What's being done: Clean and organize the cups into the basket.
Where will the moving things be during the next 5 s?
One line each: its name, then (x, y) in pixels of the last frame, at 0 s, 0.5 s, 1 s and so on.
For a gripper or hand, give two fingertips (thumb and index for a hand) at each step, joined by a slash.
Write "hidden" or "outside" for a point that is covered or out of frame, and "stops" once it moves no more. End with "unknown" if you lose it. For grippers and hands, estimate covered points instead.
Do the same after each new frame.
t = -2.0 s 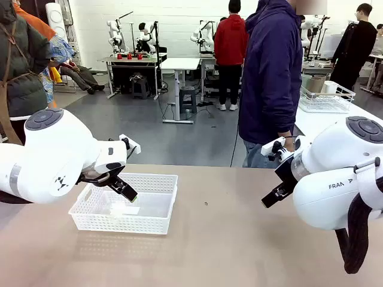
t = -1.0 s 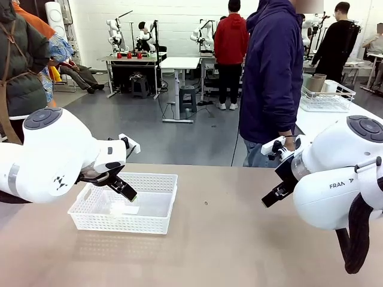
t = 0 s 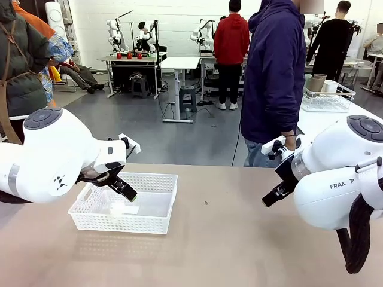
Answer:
brown cup: (315, 87) (315, 87) (315, 87) hidden hidden (328, 61) (328, 66) (324, 64) (322, 67) hidden (317, 71)
blue cloth: hidden hidden hidden hidden hidden (339, 73) (336, 76) (331, 83) (330, 85) (327, 80) (319, 96)
hand on the left: (296, 153)/(291, 160) outside outside outside outside (325, 50)/(335, 52) (332, 54)/(338, 59) (336, 62)/(346, 65) (332, 61)/(338, 65) (324, 59)/(328, 62) (329, 64)/(335, 70)
hand on the right: outside outside (320, 85)/(328, 83) outside outside outside outside (315, 63)/(322, 59) (314, 64)/(320, 61) outside outside
robot's left gripper: (133, 198)/(114, 185) (121, 194)/(103, 178) (93, 171)/(73, 153) (95, 178)/(76, 160) (99, 163)/(85, 166) (60, 136)/(56, 161) (4, 125)/(2, 153) outside outside stops
robot's right gripper: (285, 190)/(265, 203) (293, 180)/(272, 197) (316, 174)/(294, 195) (311, 178)/(290, 199) (317, 172)/(301, 171) (359, 176)/(371, 153) outside outside outside stops

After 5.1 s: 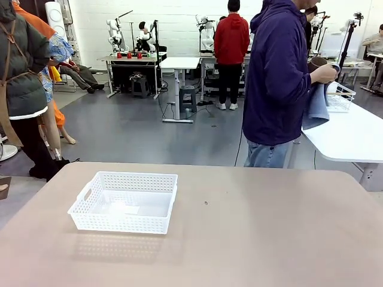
brown cup: (317, 71) (325, 85) (330, 158) (304, 206) stops
blue cloth: (318, 100) (332, 97) (326, 103) (323, 107) (323, 105) (315, 100) (306, 95) (304, 93) (305, 93) (308, 94) (311, 97)
hand on the left: (331, 65)/(337, 72) (337, 71)/(349, 74) (330, 141)/(342, 144) (314, 176)/(311, 196) (330, 155)/(345, 157) (326, 71)/(332, 79) (317, 70)/(322, 72) (315, 69)/(320, 73) (317, 69)/(322, 73) (321, 69)/(326, 74) (326, 68)/(332, 74)
hand on the right: outside outside (328, 85)/(337, 88) (329, 85)/(337, 90) (327, 83)/(335, 86) (320, 72)/(327, 69) (310, 68)/(316, 67) (308, 68)/(314, 67) (310, 69)/(315, 67) (313, 68)/(319, 66) (318, 68)/(325, 65)
robot's left gripper: outside outside outside outside outside outside (30, 170)/(7, 169) (45, 186)/(22, 175) (54, 188)/(31, 176) (54, 188)/(30, 177) (65, 195)/(44, 181)
robot's right gripper: outside outside outside outside outside outside outside outside outside outside (368, 216)/(382, 229)

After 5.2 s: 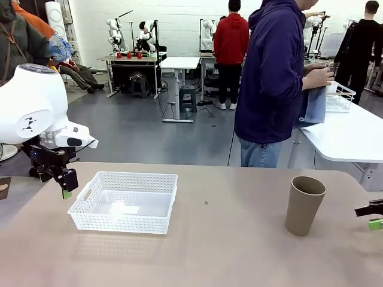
blue cloth: (313, 99) (312, 96) (314, 90) (320, 90) (325, 92) (327, 94) (327, 85) (327, 82) (329, 82) (326, 83) (328, 79)
hand on the right: (320, 68)/(327, 65) (324, 63)/(332, 59) (330, 69)/(339, 70) outside outside (317, 73)/(324, 71) (312, 69)/(319, 66) outside (313, 68)/(321, 61) outside outside
robot's left gripper: (67, 197)/(46, 182) (66, 198)/(46, 183) (67, 200)/(46, 185) (67, 200)/(46, 185) (67, 208)/(41, 198) (80, 201)/(53, 199) (88, 206)/(60, 203) (90, 214)/(64, 209) (91, 215)/(64, 209) (90, 215)/(64, 210) (90, 220)/(66, 217)
robot's right gripper: (357, 213)/(370, 226) (342, 204)/(353, 219) (342, 198)/(349, 215) (341, 198)/(349, 215) (329, 194)/(336, 212) (321, 199)/(329, 219) (316, 200)/(325, 220) (306, 202)/(314, 222) (296, 204)/(304, 223) (288, 204)/(295, 224) (287, 203)/(295, 222)

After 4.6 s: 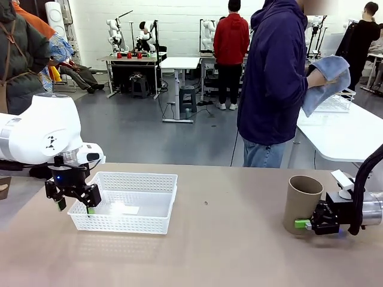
white plastic basket: (126, 203) (126, 203) (126, 203) (127, 203) (130, 203) (147, 203) (172, 201) (194, 201) (198, 201) stops
brown cup: (302, 205) (301, 204) (300, 202) (300, 202) (302, 203) (308, 180) (317, 142) (319, 129) (319, 132) (308, 131) (259, 134)
blue cloth: (326, 83) (329, 78) (328, 77) (330, 77) (330, 77) (332, 75) (334, 74) (333, 72) stops
hand on the left: (326, 72)/(337, 80) (329, 68)/(342, 75) (326, 67)/(337, 73) (330, 68)/(344, 74) (332, 68)/(349, 69) (334, 69)/(352, 67) (335, 69)/(353, 66) (334, 68)/(352, 65) (332, 68)/(350, 63) (332, 68)/(349, 63) (330, 69)/(346, 68)
robot's left gripper: (91, 215)/(64, 210) (89, 222)/(68, 219) (86, 221)/(74, 220) (81, 220)/(79, 220) (81, 220)/(79, 220) (99, 213)/(98, 213) (128, 212)/(127, 212) (152, 214)/(151, 214) stops
robot's right gripper: (287, 204)/(295, 224) (285, 202)/(293, 221) (285, 201)/(292, 217) (283, 203)/(288, 215) (288, 205)/(291, 214) (294, 180)/(298, 191) (303, 137)/(306, 149) (305, 133)/(306, 146) (304, 134)/(306, 147) (303, 134)/(305, 147) (246, 139)/(248, 153)

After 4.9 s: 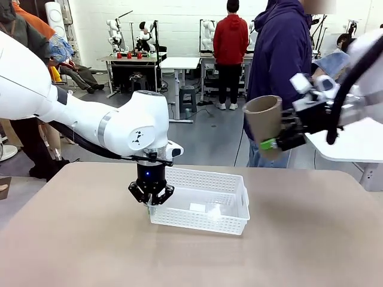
brown cup: (266, 127) (231, 162) (222, 181) (216, 188) (213, 193) (214, 200) (215, 205) stops
green cup: hidden hidden hidden hidden hidden hidden hidden hidden (315, 80) (317, 83) (317, 112)
blue cloth: (330, 72) hidden (323, 94) hidden hidden hidden hidden (319, 88) (319, 94) (326, 97) (332, 97)
hand on the left: (330, 69)/(346, 68) outside outside outside outside outside outside outside (330, 77)/(336, 81) (332, 75)/(340, 80) (328, 96)/(333, 106)
robot's right gripper: (256, 134)/(258, 148) (229, 169)/(233, 183) (221, 184)/(226, 200) (216, 191)/(221, 207) (213, 197)/(218, 212) (213, 195)/(217, 210) (215, 190)/(220, 207) (234, 146)/(239, 162) (314, 144)/(326, 164) (356, 154)/(367, 174) (359, 163)/(368, 181)

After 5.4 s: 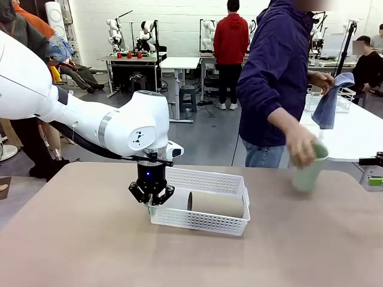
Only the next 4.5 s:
green cup: (309, 166) (306, 183) (304, 197) stops
blue cloth: (330, 101) (330, 99) (329, 95) (321, 85) (310, 83) (311, 85) (315, 90) (313, 97) (314, 90) (314, 82)
hand on the left: (317, 142)/(312, 161) (318, 149)/(323, 158) (321, 135)/(332, 138) (323, 76)/(327, 83) (312, 74)/(315, 80) (315, 71)/(320, 77) (325, 69)/(329, 77) (327, 78)/(330, 83) (323, 76)/(327, 76) (318, 73)/(323, 69)
hand on the right: (329, 82)/(334, 84) (328, 80)/(334, 81) (327, 77)/(333, 76) (319, 71)/(325, 69) (309, 70)/(316, 68) (308, 69)/(315, 67) (309, 70)/(316, 68) (312, 75)/(319, 75) outside outside
robot's right gripper: (359, 162)/(368, 180) (359, 162)/(368, 180) (359, 162)/(368, 180) (359, 162)/(368, 180) (359, 162)/(368, 180) (352, 175)/(362, 192) (344, 189)/(353, 205) (345, 188)/(354, 204) (329, 190)/(339, 206) (320, 197)/(330, 214)

